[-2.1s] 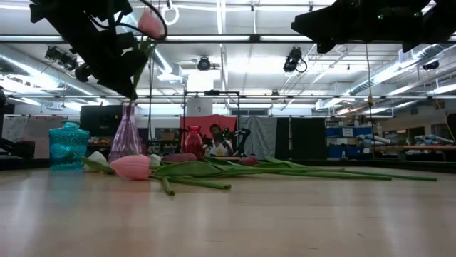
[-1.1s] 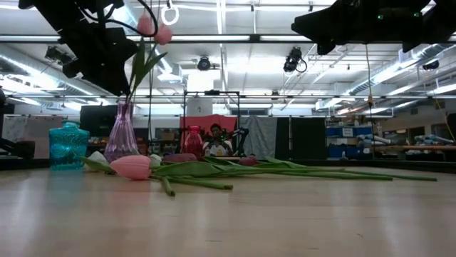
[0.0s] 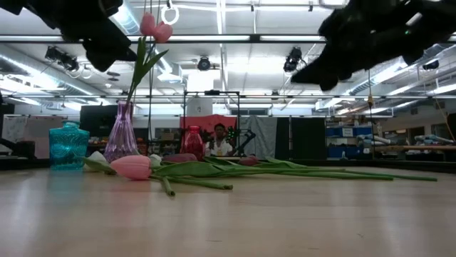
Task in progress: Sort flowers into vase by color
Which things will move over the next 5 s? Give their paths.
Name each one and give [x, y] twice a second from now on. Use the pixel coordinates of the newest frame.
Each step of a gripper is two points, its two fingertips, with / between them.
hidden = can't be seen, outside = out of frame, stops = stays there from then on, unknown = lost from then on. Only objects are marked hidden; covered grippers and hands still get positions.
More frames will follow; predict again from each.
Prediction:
dark red tulip: [328, 169] [328, 169] [322, 169] [278, 135] [224, 93] [181, 62] [180, 70] [180, 83] [183, 100] [184, 107] [184, 107]
robot's left gripper: [138, 59]/[132, 47] [155, 46]/[149, 31] [156, 48]/[150, 33] [160, 37]/[153, 23] [174, 27]/[171, 14] [163, 51]/[159, 40] [155, 63]/[149, 53] [154, 66]/[147, 57] [155, 70]/[151, 62] [164, 55]/[163, 47] [163, 55]/[163, 46]
robot's right gripper: [291, 82]/[289, 86] [302, 163]/[304, 162] [305, 176]/[306, 175] [250, 119]/[251, 119] [197, 56]/[198, 56] [179, 60]/[179, 61] [179, 61]/[179, 61] [176, 81]/[177, 82] [207, 95]/[210, 97] [235, 143]/[236, 143] [256, 161]/[256, 161]

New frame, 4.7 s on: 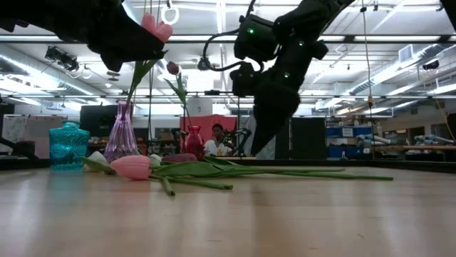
pink tulip with spreading leaves: [141, 81] [141, 81] [141, 81] [138, 76] [175, 64] [182, 127] [178, 159] stops
dark red tulip: [253, 166] [253, 166] [251, 165] [198, 75] [193, 60] [191, 61] [193, 66] [192, 83] [195, 92] [202, 93] [207, 98]
robot's right gripper: [253, 156]/[254, 156] [260, 175]/[260, 174] [253, 168]/[254, 167] [200, 77]/[201, 77] [195, 59]/[195, 59] [187, 50]/[187, 50] [191, 62]/[191, 62] [188, 87]/[189, 88] [191, 101]/[196, 104] [216, 100]/[219, 102] [260, 111]/[262, 112]

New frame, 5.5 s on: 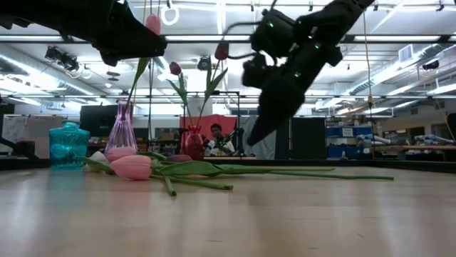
pink tulip with broad leaf: [241, 172] [241, 172] [234, 167] [230, 168] [228, 171] stops
dark red tulip: [243, 167] [243, 167] [252, 157] [253, 114] [252, 63] [239, 40] [211, 54] [204, 60] [202, 75] [199, 90] [199, 96]
robot's left gripper: [164, 52]/[166, 45] [164, 52]/[166, 45] [164, 52]/[166, 45] [158, 29]/[156, 19] [157, 32]/[156, 22] [157, 37]/[158, 30] [156, 39]/[157, 32] stops
robot's right gripper: [246, 143]/[247, 145] [206, 163]/[209, 162] [209, 169]/[210, 169] [211, 25]/[211, 25] [232, 2]/[232, 3] [231, 11]/[231, 11] [207, 23]/[207, 23] [205, 29]/[205, 30] [202, 36]/[202, 36] [201, 54]/[200, 55] [201, 65]/[197, 69]

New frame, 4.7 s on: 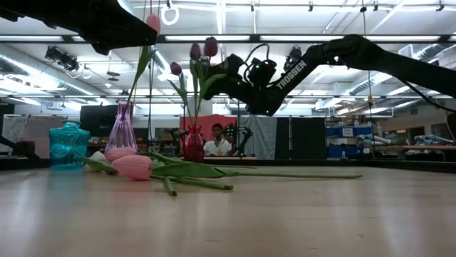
dark red tulip: [196, 96] [201, 97] [204, 100] [206, 105] stops
robot's left gripper: [155, 41]/[156, 35] [155, 41]/[156, 35] [155, 41]/[156, 35] [155, 41]/[156, 35] [155, 41]/[156, 35] [155, 43]/[156, 36] [155, 43]/[156, 37] [155, 41]/[157, 33] [156, 25]/[159, 15] [137, 25]/[140, 17] [135, 28]/[136, 20]
robot's right gripper: [193, 63]/[192, 65] [204, 65]/[198, 72] [219, 63]/[212, 70] [224, 68]/[218, 75] [229, 75]/[222, 81] [231, 77]/[226, 84] [238, 6]/[229, 13] outside outside [180, 28]/[179, 36] [196, 115]/[194, 117]

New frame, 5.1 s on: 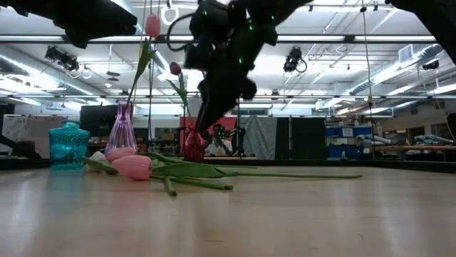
pink tulip with broad leaf: [227, 172] [227, 172] [227, 172] [233, 156] [244, 130] [225, 37] [214, 19] [212, 34] [208, 36] [171, 33] [129, 24]
robot's left gripper: [135, 31]/[137, 22] [137, 31]/[138, 24] [136, 33]/[138, 25] [136, 34]/[138, 26] [136, 32]/[138, 24] [169, 34]/[172, 25] [211, 34]/[213, 22] [221, 40]/[224, 34] [222, 40]/[222, 40] [178, 42]/[178, 41] [135, 26]/[135, 26]
robot's right gripper: [199, 130]/[196, 128] [209, 146]/[205, 146] [241, 170]/[237, 167] [246, 186]/[243, 185] [246, 134]/[246, 134] [219, 33]/[219, 34] [205, 2]/[205, 3] [199, 8]/[199, 9] [203, 23]/[202, 26] [242, 7]/[239, 17] [254, 33]/[252, 39]

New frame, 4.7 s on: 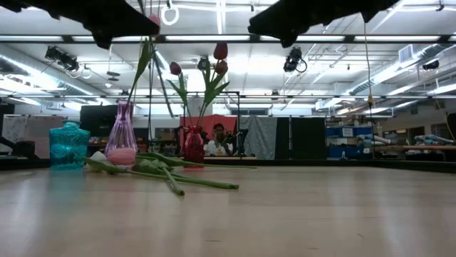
pink tulip with spreading leaves: [178, 161] [178, 161] [178, 161] [178, 161] [178, 161] [178, 161] [180, 161] [184, 162] stops
pink tulip with upright leaves: [138, 79] [138, 79] [138, 79] [138, 79] [138, 79] [138, 79] [142, 77] [150, 76] [152, 79] [156, 78] [160, 77]
pink tulip with broad leaf: [149, 34] [116, 18] [98, 15] [97, 24] [101, 35] [114, 44] [128, 57] [137, 73] [140, 85] [147, 88] [150, 91]
purple glass vase: [123, 138] [123, 138] [123, 138] [123, 138] [122, 138] [122, 138] [125, 138] [132, 137] [140, 137] [148, 138] [151, 137]
white tulip: [160, 172] [160, 172] [160, 172] [160, 172] [160, 172] [160, 172] [162, 172] [167, 173] [170, 173] stops
robot's left gripper: [158, 30]/[158, 30] [125, 21]/[126, 20] [109, 21]/[109, 21] [108, 32]/[108, 32] [110, 41]/[110, 40] [122, 58]/[122, 57] [136, 76]/[136, 76] [148, 85]/[148, 85] [149, 95]/[149, 95] [159, 104]/[160, 104] [160, 101]/[164, 99]
robot's right gripper: [249, 23]/[248, 30] [256, 42]/[255, 47] [259, 45]/[257, 50] [254, 45]/[253, 50] [251, 45]/[250, 51] [251, 44]/[250, 49] [251, 45]/[250, 50] [251, 46]/[250, 51] stops

